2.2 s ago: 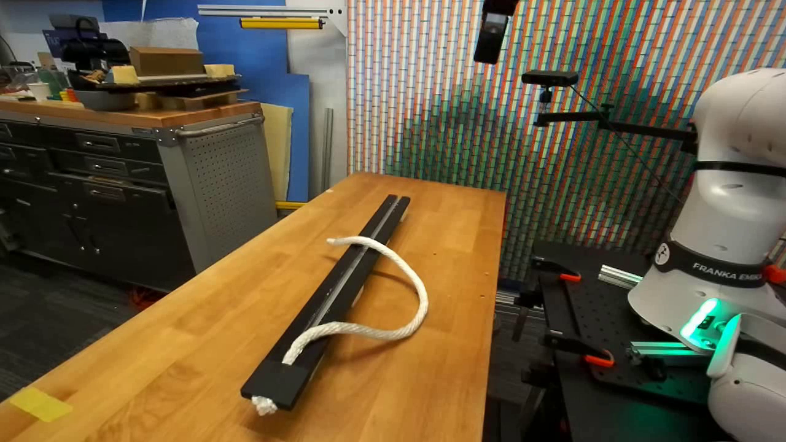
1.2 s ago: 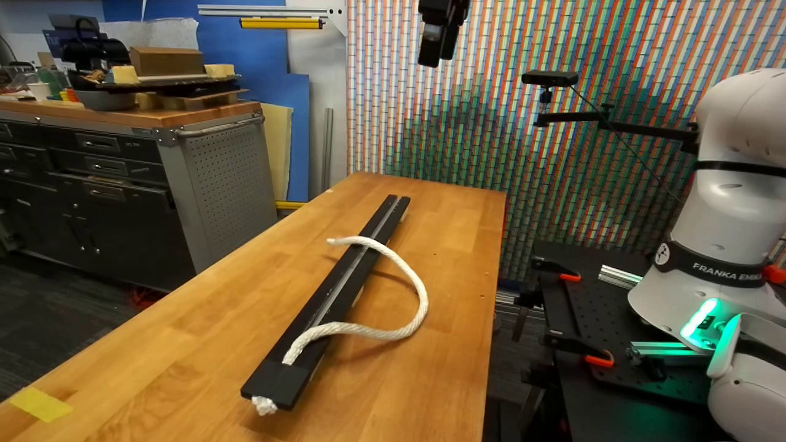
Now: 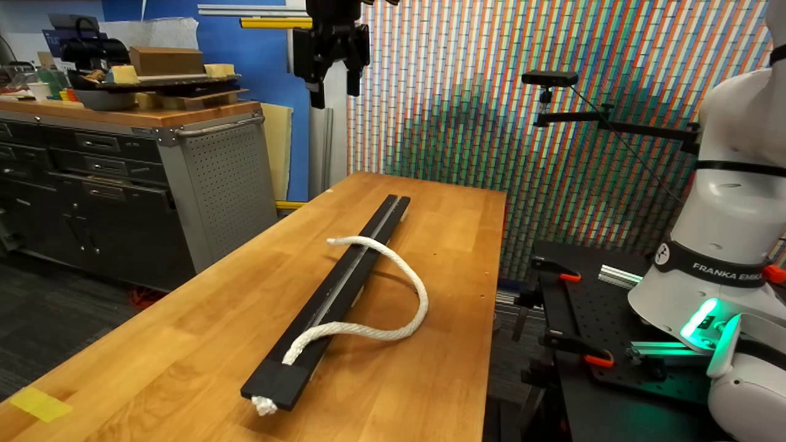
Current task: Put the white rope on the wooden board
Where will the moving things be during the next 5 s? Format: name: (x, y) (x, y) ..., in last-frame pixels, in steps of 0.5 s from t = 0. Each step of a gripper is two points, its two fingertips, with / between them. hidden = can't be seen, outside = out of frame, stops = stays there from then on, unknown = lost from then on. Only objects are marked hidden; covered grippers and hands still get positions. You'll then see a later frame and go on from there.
gripper: (352, 95)/(320, 107) (338, 104)/(306, 116) (344, 115)/(312, 129) (363, 159)/(334, 176) (368, 188)/(340, 204) (362, 203)/(335, 218) (350, 214)/(325, 230) (346, 222)/(324, 240) (344, 224)/(325, 243) (338, 214)/(316, 231) (336, 210)/(314, 226)

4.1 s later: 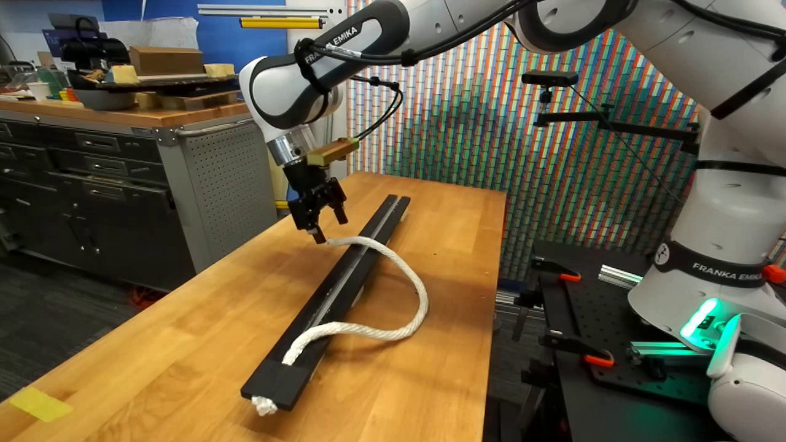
white rope: (367, 308) (367, 308) (367, 308) (367, 308) (367, 308) (367, 307) (365, 303) (362, 300) (359, 294) (356, 288) (357, 287)
gripper: (345, 223)/(325, 242) (334, 208)/(312, 224) (340, 215)/(318, 231) (356, 226)/(336, 242) (352, 238)/(344, 245) (348, 242)/(346, 244) (348, 232)/(346, 234) (351, 218)/(347, 220) (353, 206)/(350, 207) (359, 190)/(356, 191) (374, 179)/(370, 180)

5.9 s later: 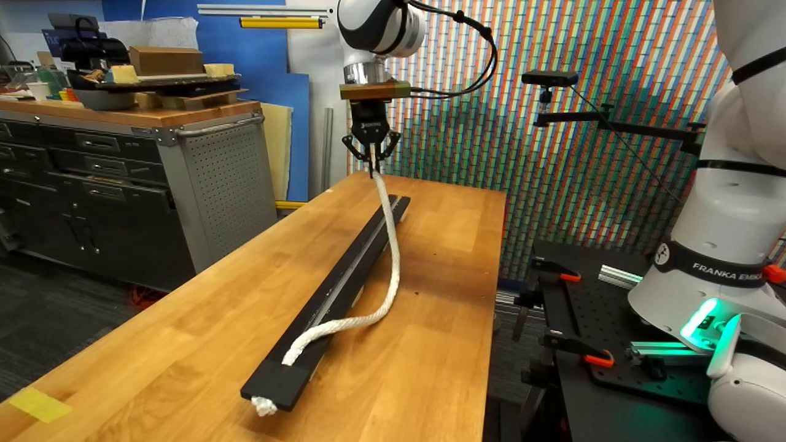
white rope: (357, 284) (352, 281) (339, 275) (334, 276) (336, 281) stops
gripper: (378, 178)/(375, 179) (377, 175)/(373, 175) (380, 150)/(377, 150) (389, 156)/(385, 156) (393, 175)/(390, 175) (393, 183)/(390, 183) (396, 190)/(393, 190) (400, 196)/(397, 196) (401, 201)/(398, 202) (404, 199)/(393, 201) (408, 195)/(388, 198)

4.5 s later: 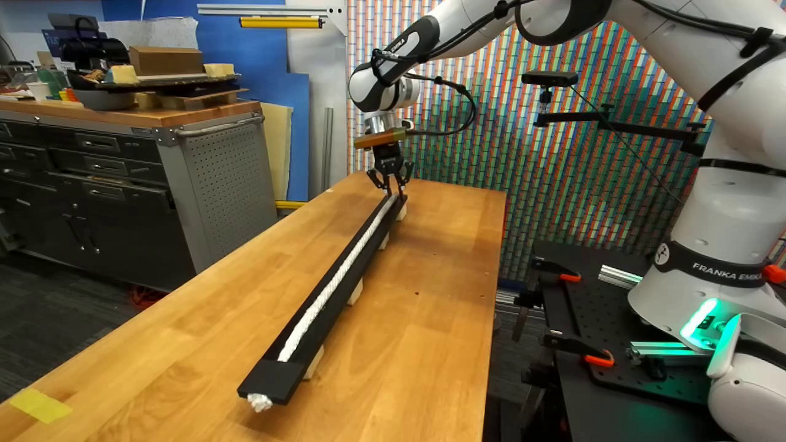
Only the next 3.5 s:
gripper: (403, 199)/(393, 201) (409, 194)/(388, 198) (404, 196)/(395, 197) (400, 195)/(399, 195) (399, 193)/(397, 193) (394, 161)/(374, 162) (396, 127)/(364, 127) (420, 116)/(388, 122)

